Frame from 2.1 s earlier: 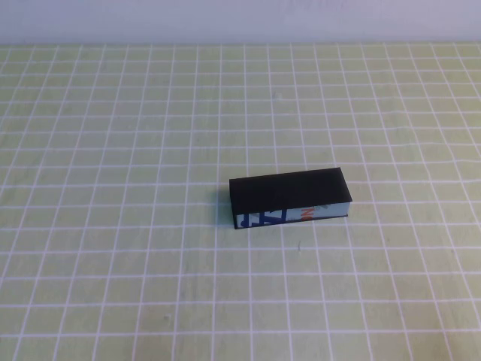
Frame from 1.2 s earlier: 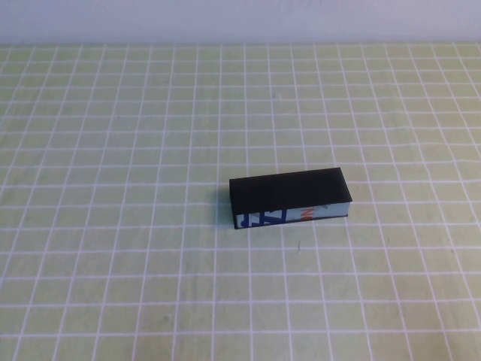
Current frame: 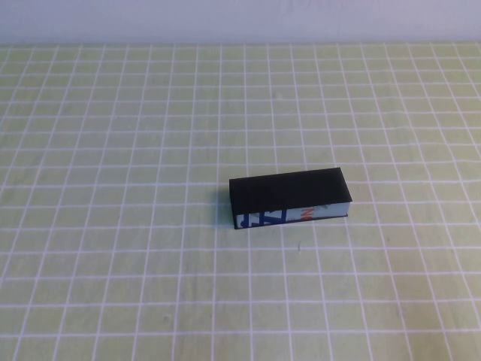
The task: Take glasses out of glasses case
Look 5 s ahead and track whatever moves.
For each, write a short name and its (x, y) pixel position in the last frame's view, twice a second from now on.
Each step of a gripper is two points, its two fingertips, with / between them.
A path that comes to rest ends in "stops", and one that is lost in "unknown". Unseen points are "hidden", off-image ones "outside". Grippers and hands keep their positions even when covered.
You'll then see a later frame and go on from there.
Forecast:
robot's left gripper: outside outside (145, 181)/(145, 181) (240, 120)/(240, 120) (275, 133)/(275, 133) (283, 160)/(283, 160) (288, 174)/(288, 174) (288, 177)/(288, 177) (288, 179)/(288, 179) (286, 177)/(286, 177) (286, 175)/(286, 175)
robot's right gripper: outside outside (471, 281)/(471, 281) (397, 245)/(397, 245) (311, 205)/(311, 205) (301, 220)/(304, 207) (298, 220)/(302, 197) (294, 216)/(298, 192) (297, 213)/(299, 190) (296, 207)/(297, 191) (296, 193)/(296, 189)

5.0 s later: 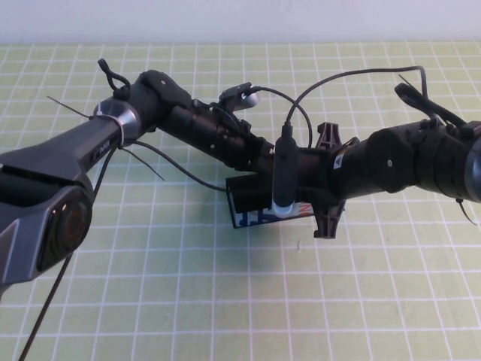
black glasses case with printed side: (286, 194) (286, 192) (286, 192) (285, 191) (284, 191) (283, 191) (282, 191) (280, 185) (281, 174) stops
robot's left gripper: (286, 175)/(286, 175) (251, 94)/(251, 94) (242, 160)/(242, 160) (240, 205)/(240, 205) (249, 202)/(249, 202) (254, 190)/(254, 190) stops
robot's right gripper: (296, 193)/(296, 189) (292, 184)/(293, 182) (291, 182)/(291, 180) (290, 182)/(290, 180) (289, 180)/(290, 178) (288, 179)/(289, 177) (288, 179)/(288, 177) (283, 162)/(291, 146) (289, 134)/(302, 117) (303, 131)/(309, 126) (304, 140)/(305, 140)

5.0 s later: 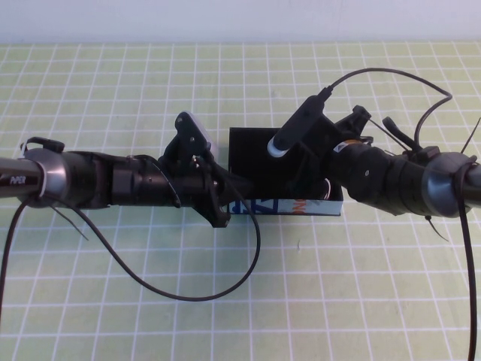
black glasses case with printed side: (285, 173) (279, 184) (276, 185) (276, 179) stops
black-framed glasses: (286, 190) (280, 195) (278, 198) stops
robot's left gripper: (254, 188)/(254, 189) (254, 189)/(254, 189) (255, 189)/(255, 189) (245, 162)/(245, 162) (240, 164)/(240, 164) (239, 174)/(239, 174) (239, 174)/(239, 174) stops
robot's right gripper: (304, 140)/(305, 140) (294, 157)/(294, 157) (274, 159)/(275, 159) (280, 160)/(280, 160) (279, 193)/(281, 187) (282, 200)/(283, 185) (277, 195)/(278, 181) (275, 193)/(276, 179) (278, 206)/(277, 189) (274, 202)/(273, 185) (273, 204)/(273, 187)

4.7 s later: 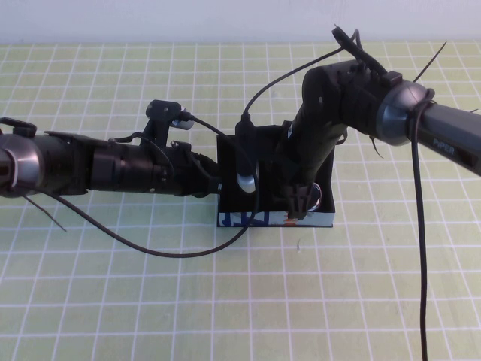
black-framed glasses: (277, 197) (277, 197) (278, 191) (280, 188) (289, 172) (296, 145) (423, 135) (399, 199) (386, 220) stops
robot's left gripper: (239, 177)/(239, 178) (238, 178)/(238, 178) (239, 178)/(239, 178) (240, 179)/(240, 179) (247, 172)/(247, 172) (231, 126)/(231, 126) (218, 113)/(218, 113) (231, 124)/(231, 124) (235, 129)/(235, 129) (218, 113)/(218, 113) (157, 43)/(157, 43)
robot's right gripper: (274, 205)/(273, 188) (274, 202)/(273, 188) (274, 196)/(274, 192) (275, 196)/(275, 194) (282, 173)/(282, 171) (284, 142)/(285, 140) (414, 129)/(416, 128) (391, 191)/(393, 191) (375, 214)/(385, 216) (392, 199)/(411, 200) outside

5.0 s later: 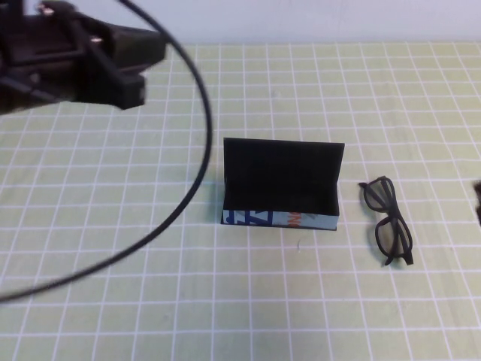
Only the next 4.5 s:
robot's left gripper: (157, 43)/(157, 43) (17, 191)/(17, 191) outside outside (1, 298)/(2, 298) (2, 298)/(2, 298) (3, 298)/(3, 298) (2, 298)/(2, 298) outside (3, 342)/(3, 342)

